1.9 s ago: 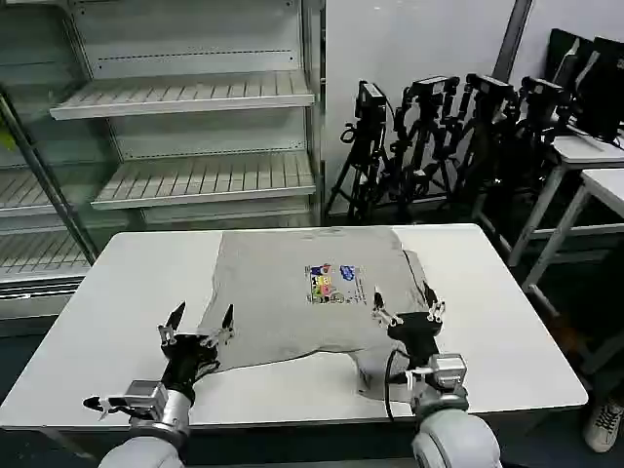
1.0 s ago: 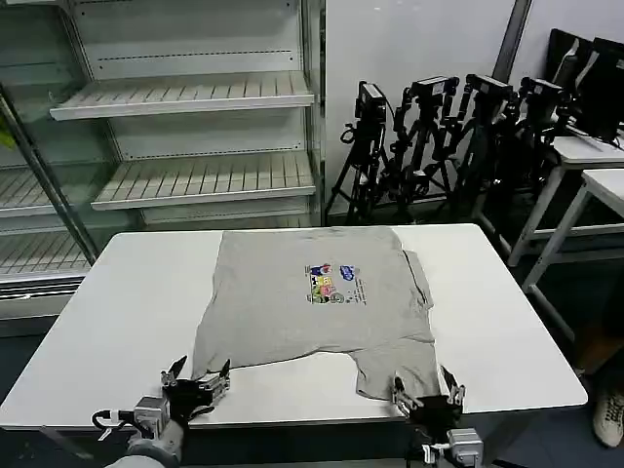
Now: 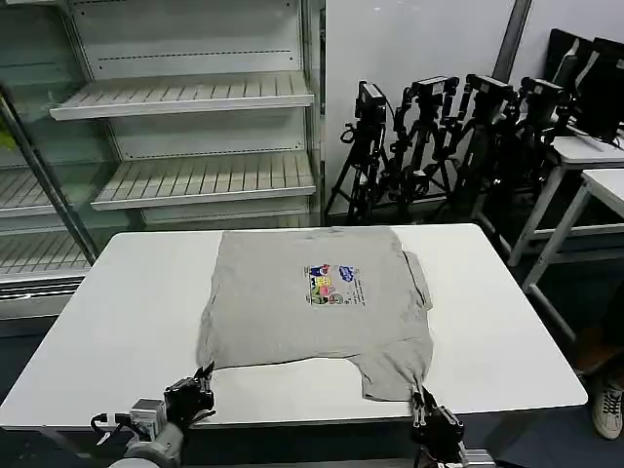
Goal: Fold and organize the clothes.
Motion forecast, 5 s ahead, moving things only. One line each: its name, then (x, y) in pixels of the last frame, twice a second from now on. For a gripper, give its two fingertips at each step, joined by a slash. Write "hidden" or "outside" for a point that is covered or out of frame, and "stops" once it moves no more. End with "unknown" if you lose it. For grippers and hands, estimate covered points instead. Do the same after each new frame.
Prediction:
gray printed T-shirt: (320, 301) (317, 306) (315, 304) (315, 297) (315, 293) (316, 292) (316, 292) (316, 292) (317, 299) (317, 306) (318, 317)
robot's left gripper: (210, 359)/(211, 359) (198, 356)/(199, 356) (179, 351)/(180, 351) (187, 323)/(188, 324) (200, 307)/(202, 308) (209, 300)/(218, 303) (194, 298)/(227, 306) (206, 319)/(211, 320) (210, 326)/(211, 326) (211, 331)/(212, 331) (203, 349)/(205, 349)
robot's right gripper: (418, 385)/(418, 385) (431, 383)/(431, 383) (442, 348)/(442, 348) (423, 312)/(423, 312) (411, 296)/(411, 296) (395, 290)/(410, 287) (390, 296)/(423, 291) (398, 315)/(431, 311) (410, 328)/(410, 328) (412, 336)/(412, 336) (433, 353)/(433, 353)

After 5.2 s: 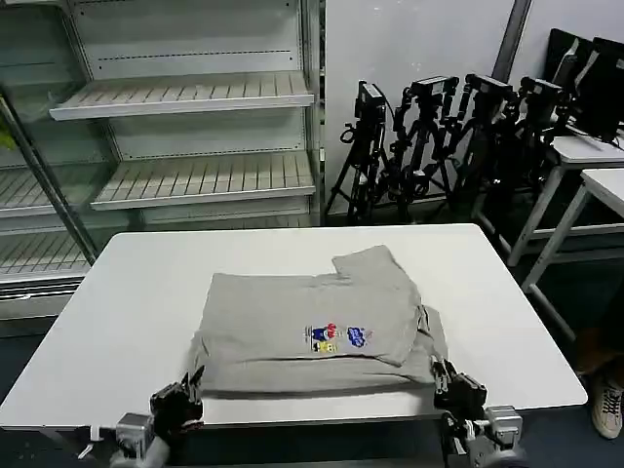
gray printed T-shirt: (319, 330) (317, 339) (317, 339) (317, 339) (317, 339) (316, 338) (310, 336) (308, 334) (307, 333) (307, 332) (308, 345)
robot's left gripper: (185, 362)/(216, 366) (174, 368)/(214, 374) (173, 320)/(212, 323) (204, 288)/(236, 291) (207, 274)/(237, 276) (216, 278)/(227, 279) (219, 287)/(220, 287) (218, 289)/(218, 289) (217, 280)/(217, 280) (211, 268)/(211, 268) (205, 299)/(206, 299)
robot's right gripper: (421, 360)/(459, 357) (438, 339)/(478, 336) (432, 292)/(469, 290) (406, 258)/(437, 257) (391, 250)/(419, 249) (376, 259)/(400, 257) (381, 266)/(381, 266) (377, 268)/(377, 268) (382, 246)/(382, 246) (399, 243)/(399, 243) (414, 280)/(414, 280)

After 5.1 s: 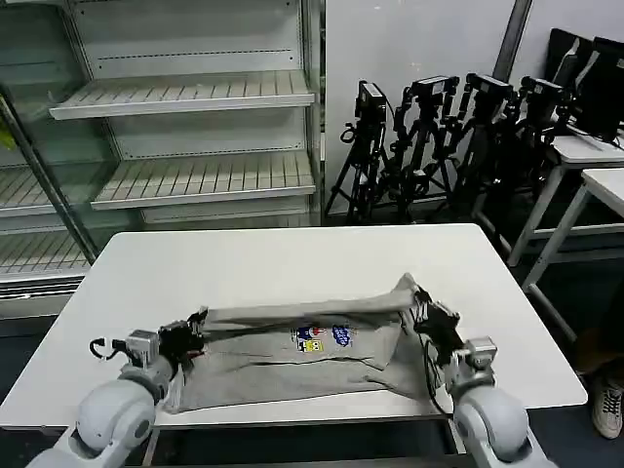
gray printed T-shirt: (308, 348) (312, 357) (312, 357) (312, 357) (307, 356) (276, 353) (245, 349) (271, 348) (297, 347) stops
robot's left gripper: (204, 307)/(205, 307) (190, 329)/(223, 335) (176, 335)/(212, 333) (196, 344)/(196, 344) (199, 348)/(200, 348) (178, 334)/(179, 334) (125, 309)/(126, 309) (213, 302)/(213, 302) (293, 308)/(294, 307) (313, 313)/(334, 298) (286, 296)/(313, 286)
robot's right gripper: (416, 291)/(416, 291) (405, 326)/(439, 323) (419, 338)/(456, 336) (424, 347)/(462, 347) (423, 349)/(463, 349) (422, 346)/(462, 347) (422, 346)/(461, 347) (418, 349)/(458, 350) (414, 349)/(454, 350) (412, 349)/(452, 350) (404, 348)/(444, 348)

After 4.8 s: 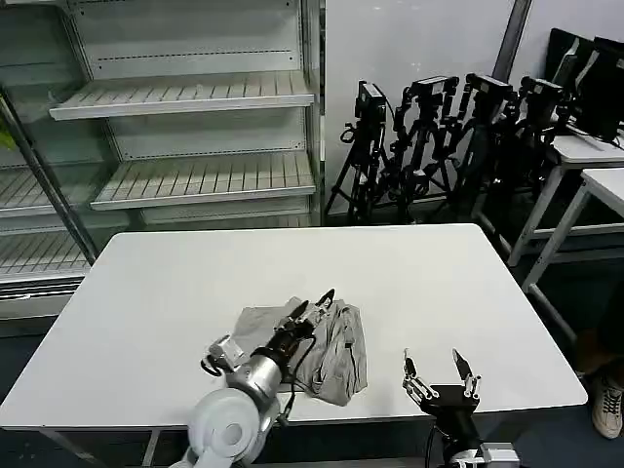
gray printed T-shirt: (297, 349) (297, 349) (297, 349) (297, 349) (298, 349) (289, 348) (234, 340) (172, 321) (232, 312) (305, 312) (326, 318)
robot's left gripper: (306, 300)/(330, 288) (241, 310)/(269, 303) (224, 336)/(251, 329) (251, 343)/(259, 340) (258, 341)/(259, 340) (255, 334)/(256, 333) (195, 327)/(195, 326) (124, 288)/(124, 287) (252, 294)/(253, 294) (334, 291)/(360, 282) (344, 275)/(377, 278)
robot's right gripper: (408, 348)/(449, 348) (399, 351)/(439, 349) (402, 355)/(441, 353) (410, 359)/(451, 356) (412, 362)/(453, 360) (412, 361)/(452, 358) (405, 354)/(445, 353) (400, 351)/(438, 350) (405, 355)/(443, 355) (410, 350)/(450, 351) (421, 334)/(462, 335)

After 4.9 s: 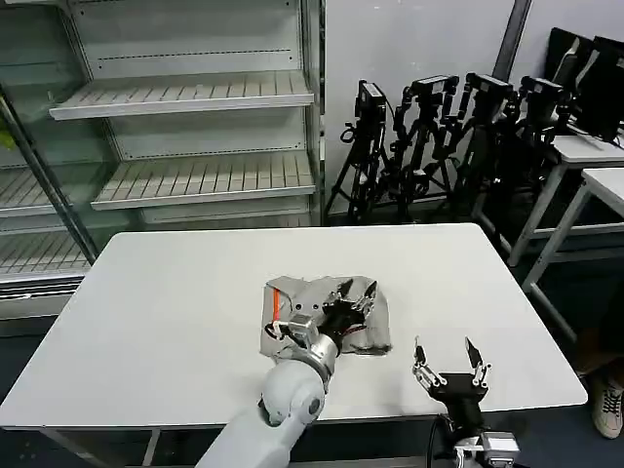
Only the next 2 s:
robot's left gripper: (349, 281)/(380, 283) (280, 269)/(316, 274) (208, 302)/(249, 304) (190, 312)/(234, 314) (190, 316)/(234, 319)
robot's right gripper: (419, 338)/(460, 338) (417, 324)/(459, 324) (412, 320)/(455, 320) (414, 318)/(458, 317) (417, 313)/(462, 313)

